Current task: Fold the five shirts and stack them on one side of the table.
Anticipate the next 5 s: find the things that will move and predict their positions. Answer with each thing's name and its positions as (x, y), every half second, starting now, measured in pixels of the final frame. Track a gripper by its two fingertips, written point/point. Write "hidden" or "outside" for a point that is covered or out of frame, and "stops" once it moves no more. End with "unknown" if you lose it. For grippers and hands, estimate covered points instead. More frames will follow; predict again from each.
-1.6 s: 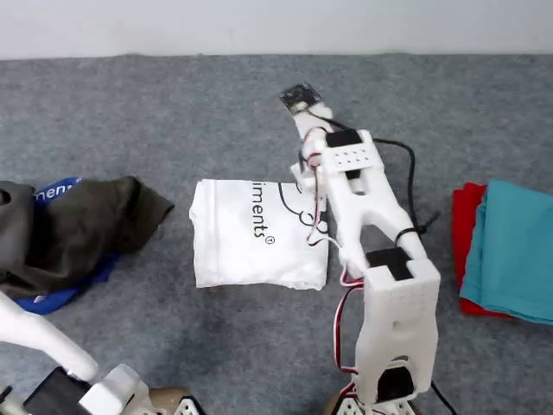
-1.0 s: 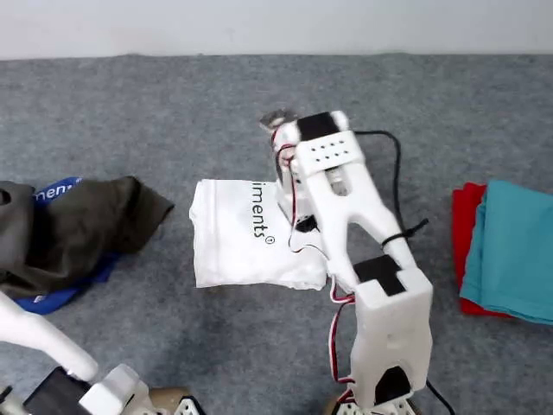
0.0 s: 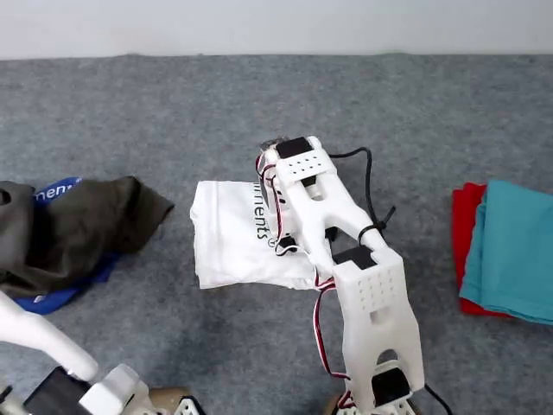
white printed T-shirt: (263, 233) (302, 239) (332, 239) (326, 218) (322, 206) stops
right gripper: (292, 247)/(309, 242) (339, 244)/(353, 240) (374, 235)/(387, 231) (363, 197)/(375, 191) (333, 188)/(345, 181) (274, 220)/(288, 213) (252, 213)/(266, 206) (349, 190)/(364, 187) (374, 187)/(390, 186) (384, 192)/(399, 192) (372, 192)/(391, 199)

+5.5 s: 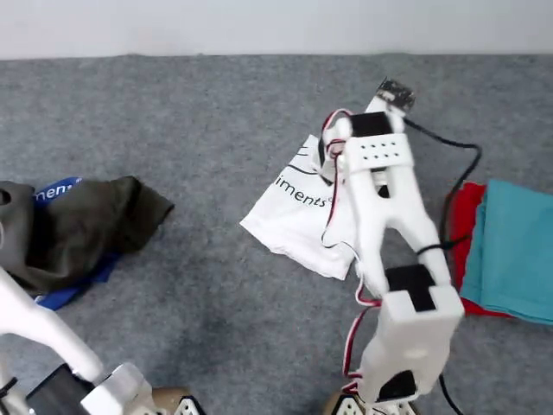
white printed T-shirt: (319, 207) (320, 206) (321, 206) (348, 212) (444, 216) (500, 227) (534, 240) (535, 248) stops
right gripper: (323, 176)/(363, 199) (324, 188)/(357, 207) (336, 193)/(350, 200) (364, 183)/(374, 186) (453, 180)/(463, 185) (513, 198)/(518, 203) (551, 216)/(551, 221) outside outside outside outside

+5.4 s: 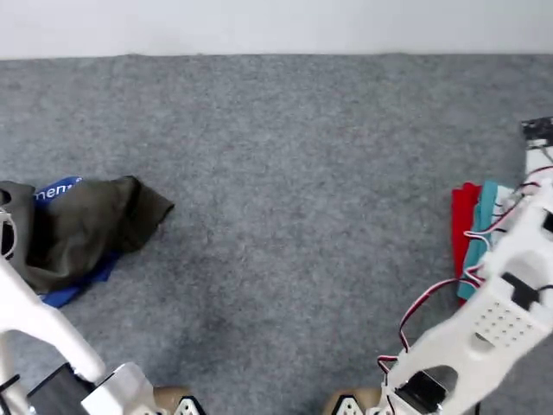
dark olive T-shirt: (69, 230) (69, 230) (69, 230) (69, 230) (69, 230) (69, 230) (72, 229) (76, 173) (229, 160) (261, 207) (268, 220)
left gripper: outside outside outside outside (0, 207)/(21, 246) (30, 227)/(73, 251) (66, 240)/(76, 246) (69, 143)/(78, 147) (171, 91)/(180, 97) (234, 145)/(245, 152) (224, 173)/(255, 200)
right gripper: (523, 242)/(540, 251) (517, 239)/(534, 247) outside outside (512, 249)/(536, 256) (498, 254)/(524, 261) (486, 270)/(513, 277) (493, 266)/(520, 273) (493, 266)/(520, 273) (493, 266)/(520, 273) (483, 275)/(512, 280)

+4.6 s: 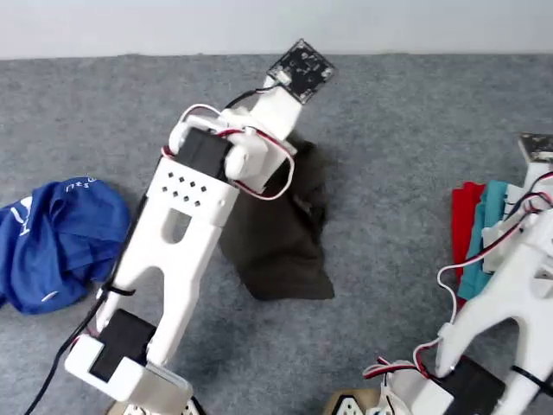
dark olive T-shirt: (268, 216) (268, 220) (268, 220) (268, 220) (267, 218) (269, 212) (280, 189) (288, 180) (290, 182) (296, 183) (298, 183)
left gripper: (247, 156)/(257, 163) (218, 177)/(255, 209) (91, 186)/(128, 207) (26, 204)/(63, 218) (10, 210)/(47, 223) (11, 213)/(48, 228) (33, 222)/(70, 238) (97, 214)/(131, 236) (195, 229)/(226, 263) (220, 233)/(246, 259) (235, 248)/(246, 257)
right gripper: (493, 266)/(520, 273) (480, 277)/(510, 282) (370, 270)/(403, 261) (315, 286)/(349, 268) (301, 278)/(324, 265) (302, 244)/(313, 238) (323, 130)/(333, 125) (340, 83)/(349, 78) (347, 100)/(356, 93) (358, 100)/(366, 93) (362, 99)/(371, 92)

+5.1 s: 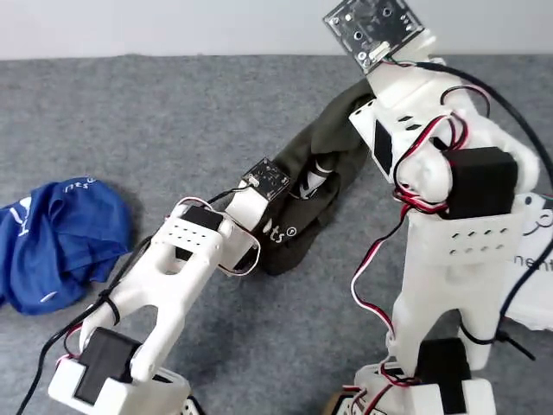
dark olive T-shirt: (298, 183) (283, 188) (238, 138) (238, 134) (285, 177) (287, 206) (285, 214) (278, 218) (278, 197) (279, 202) (282, 222)
left gripper: (239, 251)/(245, 257) (157, 185)/(166, 190) (40, 66)/(50, 67) (0, 30)/(10, 33) (0, 82)/(9, 85) (2, 118)/(11, 122) (1, 138)/(10, 142) (34, 111)/(44, 115) (99, 106)/(108, 109) (120, 113)/(129, 117) (138, 156)/(147, 161)
right gripper: (363, 99)/(372, 92) (368, 97)/(377, 90) (397, 71)/(408, 66) (462, 4)/(475, 0) (543, 56)/(551, 54) (549, 99)/(551, 97) (550, 115)/(551, 112) (499, 78)/(507, 74) (400, 76)/(409, 70) (375, 86)/(384, 81) (373, 124)/(382, 119)

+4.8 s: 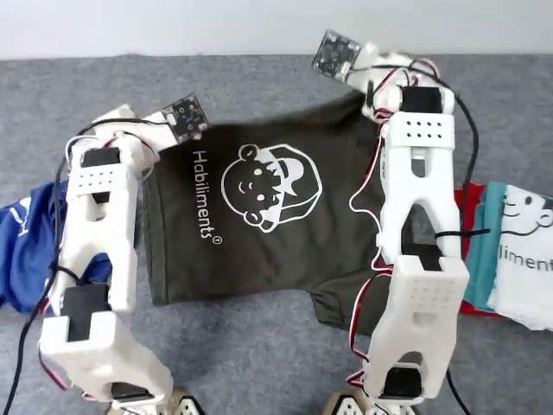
dark olive T-shirt: (281, 212) (283, 237) (282, 242) (282, 244) (282, 246) (282, 247) (280, 247) (280, 247) (281, 242) stops
left gripper: (131, 134)/(140, 138) (149, 190)/(157, 195) (150, 213)/(158, 218) (150, 226)/(158, 231) (147, 230)/(155, 235) (143, 233)/(152, 239) (117, 212)/(145, 238) (130, 225)/(159, 252) (130, 225)/(159, 252) (130, 225)/(159, 252) (168, 220)/(198, 249)
right gripper: (370, 104)/(378, 99) (378, 154)/(387, 149) (383, 222)/(393, 217) (388, 263)/(400, 257) (393, 268)/(409, 261) (399, 273)/(419, 265) (394, 233)/(425, 220) (377, 214)/(408, 201) (385, 188)/(408, 180) (389, 188)/(411, 180) (406, 165)/(430, 154)

